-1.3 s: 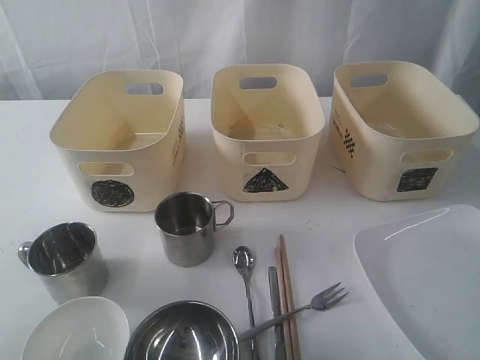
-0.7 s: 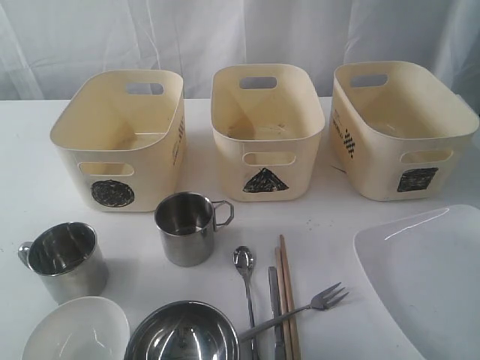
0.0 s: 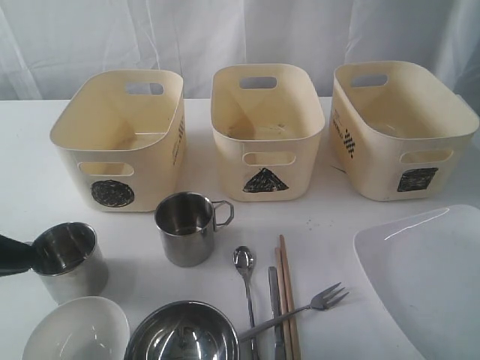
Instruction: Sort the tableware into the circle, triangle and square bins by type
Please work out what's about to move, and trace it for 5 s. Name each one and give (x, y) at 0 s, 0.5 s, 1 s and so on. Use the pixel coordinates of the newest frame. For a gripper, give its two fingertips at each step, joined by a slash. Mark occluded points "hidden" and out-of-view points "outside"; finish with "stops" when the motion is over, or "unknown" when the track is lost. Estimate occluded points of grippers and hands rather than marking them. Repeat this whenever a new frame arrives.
white bowl: (76, 339) (76, 339) (76, 339) (76, 339) (76, 339) (79, 341) (82, 338) (75, 250) (85, 93) (118, 114) (125, 136)
robot's left gripper: (23, 259)/(25, 257) outside/(2, 300) outside/(44, 314) (3, 336)/(54, 315) (12, 342)/(62, 319) (32, 356)/(73, 344) outside/(52, 358) (63, 305)/(67, 304) (62, 49)/(66, 48) (93, 98)/(98, 97) (83, 96)/(112, 91)

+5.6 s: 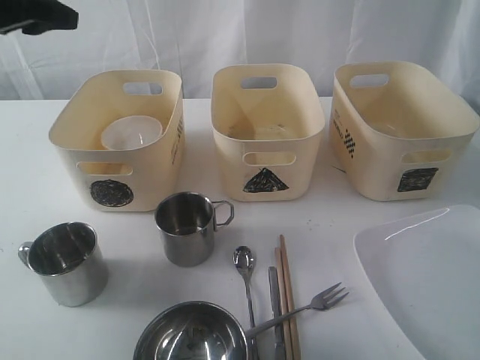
steel mug with rounded handle: (67, 264) (67, 264) (67, 264) (67, 264) (67, 264) (61, 219) (54, 163) (79, 114) (113, 102) (134, 126) (134, 126)
robot's left gripper: (49, 15)/(80, 16) outside (18, 193)/(28, 193) (23, 192)/(63, 201) (42, 229)/(74, 243) (52, 256)/(61, 261) (38, 240)/(42, 241) outside (103, 91)/(108, 91) (86, 51)/(119, 57) (87, 12)/(89, 12)

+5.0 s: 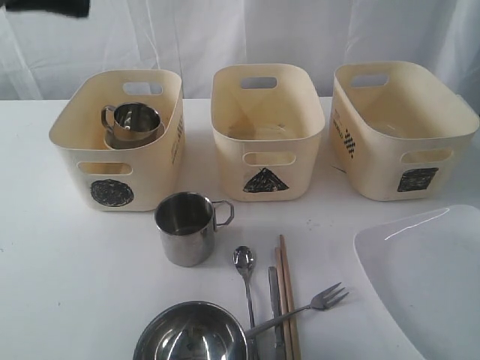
steel bowl: (191, 345) (191, 345) (191, 345) (191, 345) (191, 345) (191, 345) (191, 345) (191, 345) (189, 345) (184, 340) (175, 315)
robot's left gripper: (87, 12)/(89, 12) (90, 245)/(93, 245) (103, 263)/(106, 263) (116, 233)/(119, 232) (156, 263)/(159, 263) (124, 281)/(185, 286) (116, 317)/(175, 318) (117, 337)/(178, 332) (132, 356)/(176, 354) (147, 355)/(157, 355) (147, 311)/(157, 312)

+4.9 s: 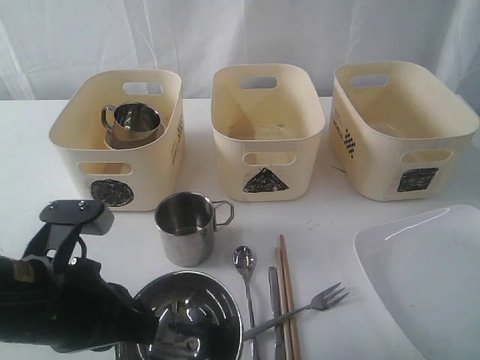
steel mug with rounded handle: (134, 126) (134, 126) (134, 126) (134, 126) (130, 127) (124, 129) (120, 130) stops
steel bowl: (179, 327) (160, 266) (85, 65) (112, 93) (113, 113) (107, 131) (103, 146) stops
robot's left gripper: (148, 321)/(158, 322) (128, 254)/(138, 254) (50, 43)/(60, 46) (91, 82)/(100, 85) (93, 84)/(110, 93) (64, 42)/(111, 62) (65, 160)/(69, 161) (138, 105)/(139, 106) (141, 181)/(141, 184) (214, 192)/(215, 198) (202, 175)/(218, 222)

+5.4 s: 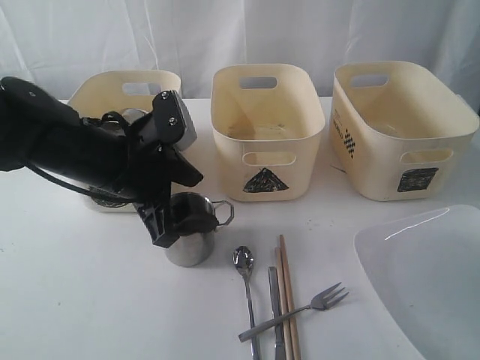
white bowl: (133, 130) (133, 130) (133, 130) (133, 130) hidden (125, 118) (115, 111) (108, 112) stops
steel bowl: (103, 146) (103, 146) (103, 146) (103, 146) (103, 146) (103, 138) stops
steel mug with wire handle: (188, 228) (182, 228) (178, 221) (165, 167) (136, 92) (123, 97) (123, 115) (129, 123) stops
cream bin with circle mark: (120, 140) (120, 140) (120, 140) (120, 140) (120, 140) (113, 130) (108, 124) stops
robot's left gripper: (201, 182)/(221, 224) (195, 220)/(213, 258) (201, 248)/(208, 267) (186, 162)/(195, 184) (152, 79)/(168, 103) (135, 104)/(150, 121) (126, 91)/(152, 103) (109, 59)/(157, 69) outside (5, 57)/(8, 58) outside

